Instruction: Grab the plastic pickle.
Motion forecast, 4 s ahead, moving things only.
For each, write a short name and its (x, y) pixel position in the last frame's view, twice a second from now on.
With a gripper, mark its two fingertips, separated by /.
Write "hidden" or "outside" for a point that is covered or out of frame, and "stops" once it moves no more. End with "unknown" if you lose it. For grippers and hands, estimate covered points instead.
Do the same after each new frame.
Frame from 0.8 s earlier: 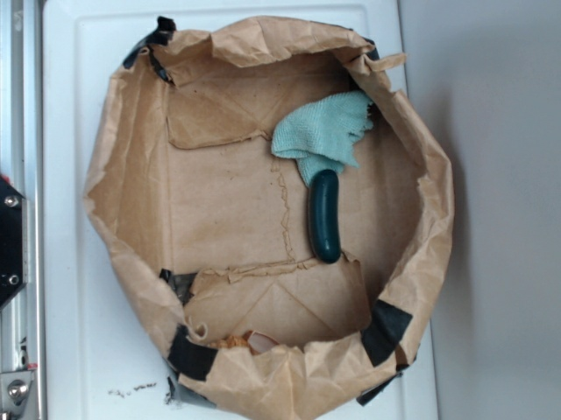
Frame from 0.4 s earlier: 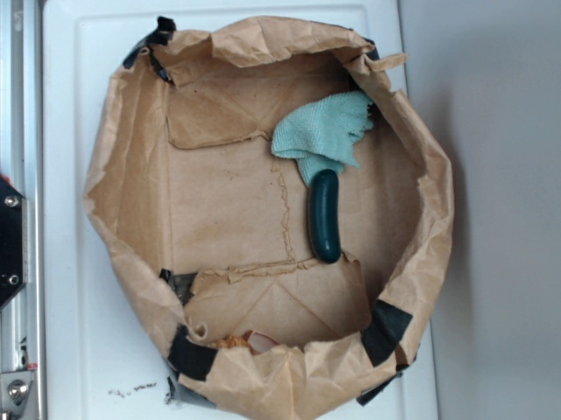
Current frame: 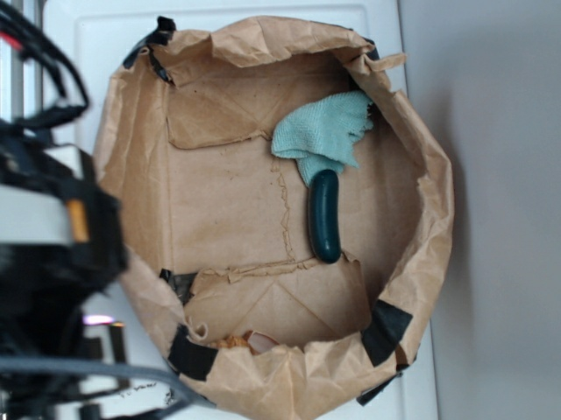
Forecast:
dark green plastic pickle: (324, 216) (324, 216) (324, 216) (324, 216) (324, 216) (328, 216) (350, 206) (334, 195) (317, 185)
black robot gripper: (83, 241)/(83, 328) (198, 246)/(220, 328) (274, 226)/(313, 303) (290, 169)/(341, 240) (267, 157)/(316, 223) (306, 200)/(352, 250) (325, 210)/(353, 234) (305, 197)/(330, 224) (284, 184)/(307, 215)

